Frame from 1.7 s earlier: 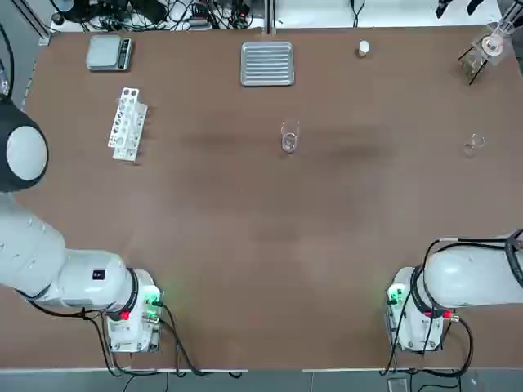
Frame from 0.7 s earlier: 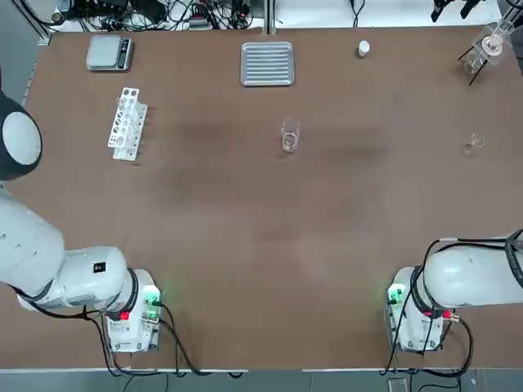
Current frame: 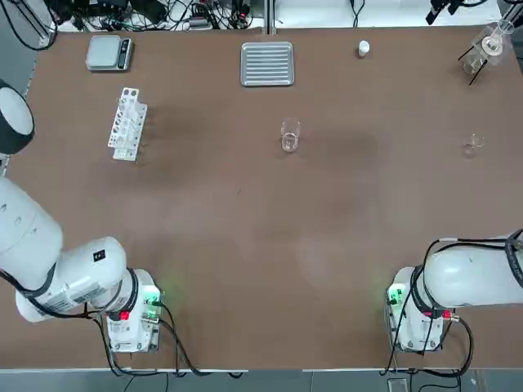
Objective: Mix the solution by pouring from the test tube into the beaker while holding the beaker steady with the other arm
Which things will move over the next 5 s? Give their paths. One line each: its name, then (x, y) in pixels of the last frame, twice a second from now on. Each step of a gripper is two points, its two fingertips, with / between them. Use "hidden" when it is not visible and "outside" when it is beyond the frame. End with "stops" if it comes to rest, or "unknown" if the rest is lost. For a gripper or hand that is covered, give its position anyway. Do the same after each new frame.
left gripper: (85, 30)/(96, 11) (94, 58)/(103, 39) (102, 85)/(110, 65) (112, 108)/(119, 86) (119, 115)/(125, 94) (125, 116)/(129, 99) (128, 113)/(130, 101) (129, 113)/(131, 103) (129, 114)/(131, 104) (129, 112)/(131, 105) (128, 109)/(130, 103)
right gripper: (429, 24)/(451, 14) (411, 31)/(421, 36) (391, 41)/(393, 58) (366, 61)/(370, 80) (348, 75)/(353, 97) (333, 89)/(337, 114) (320, 106)/(322, 129) (310, 114)/(312, 138) (305, 120)/(306, 144) (305, 122)/(305, 145) (304, 125)/(303, 147)

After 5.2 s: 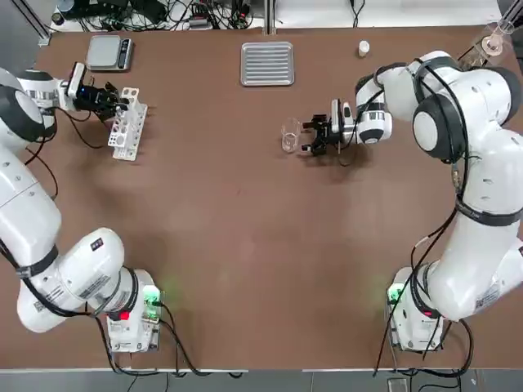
glass test tube: (126, 105) (124, 99) (124, 94) (121, 89) (134, 72) (165, 61) (199, 61) (223, 65) (243, 80) (263, 97) (271, 106)
left gripper: (127, 108)/(129, 101) (127, 100)/(128, 94) (125, 93)/(127, 86) (122, 84)/(124, 78) (136, 66)/(138, 60) (169, 57)/(172, 50) (204, 57)/(207, 50) (230, 61)/(233, 56) (250, 79)/(254, 75) (266, 102)/(270, 99) (272, 113)/(276, 110)
right gripper: (302, 126)/(302, 148) (300, 124)/(300, 146) (299, 123)/(296, 147) (298, 125)/(295, 148) (296, 125)/(292, 148) stops

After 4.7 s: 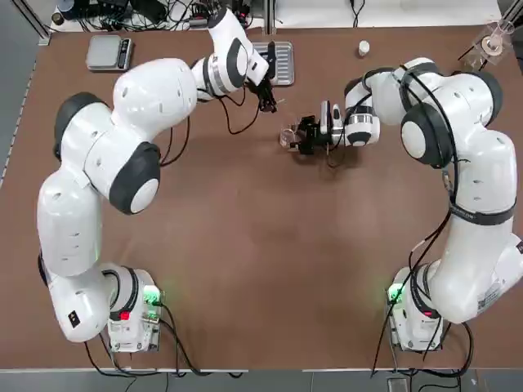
glass test tube: (270, 105) (271, 108) (272, 111) (272, 114) (270, 115) (270, 117) (269, 117) (269, 117) (270, 117) (269, 113) (263, 97)
left gripper: (271, 112)/(275, 109) (272, 114)/(276, 111) (272, 116)/(276, 113) (273, 118)/(276, 115) (273, 122)/(276, 118) (274, 124)/(278, 121) (275, 125)/(279, 122) (275, 125)/(279, 123) (275, 126)/(279, 124) (274, 122)/(278, 120) (267, 102)/(272, 100)

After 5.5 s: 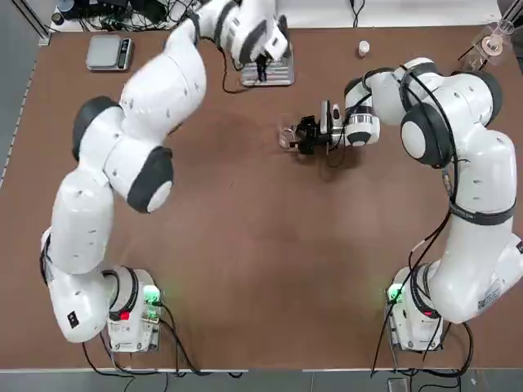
glass test tube: (257, 80) (214, 62) (171, 45) (139, 66) (121, 72) (122, 79) (122, 87) (122, 92) (121, 95) stops
left gripper: (261, 81)/(266, 79) (216, 63)/(221, 60) (172, 46)/(177, 40) (142, 65)/(146, 58) (119, 71)/(123, 64) (119, 75)/(122, 68) (119, 86)/(122, 79) (118, 91)/(120, 85) (116, 94)/(118, 87) stops
right gripper: (294, 127)/(290, 145) (295, 126)/(290, 146) (295, 125)/(290, 147) (295, 124)/(290, 147) (295, 124)/(291, 147) (298, 123)/(294, 145) (302, 117)/(300, 138) (312, 102)/(311, 123) (325, 83)/(324, 102) (338, 60)/(334, 76) (347, 41)/(343, 53)

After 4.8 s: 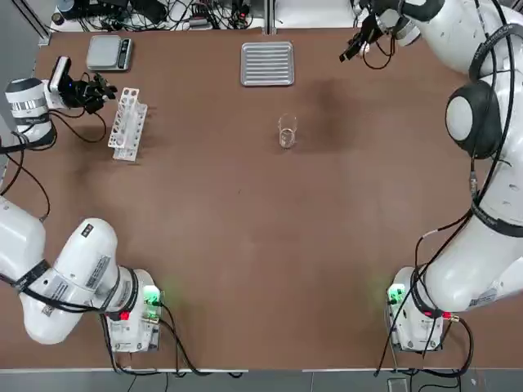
glass test tube: (120, 98) (120, 98) (120, 98) (120, 97) (121, 96) (122, 98) (124, 101) (124, 104) (125, 105) stops
left gripper: (114, 97)/(117, 90) (114, 96)/(117, 90) (115, 96)/(118, 89) (115, 95)/(118, 88) (117, 94)/(119, 87) (119, 97)/(122, 90) (122, 102)/(124, 95) (125, 105)/(126, 99) (126, 108)/(127, 101) (127, 110)/(128, 103) (128, 112)/(129, 105)
right gripper: (346, 46)/(341, 60) (349, 33)/(346, 44) (348, 27)/(369, 32) (361, 14)/(385, 18) outside outside outside (443, 8)/(475, 12) (441, 11)/(473, 15) (439, 13)/(471, 17) (438, 15)/(470, 18)

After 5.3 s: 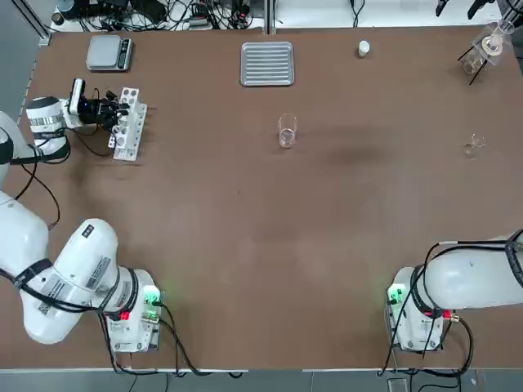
left gripper: (128, 113)/(130, 106) (128, 114)/(129, 105) (113, 110)/(116, 90) (91, 93)/(95, 65) (76, 56)/(83, 31) (82, 31)/(88, 8) outside outside outside outside outside

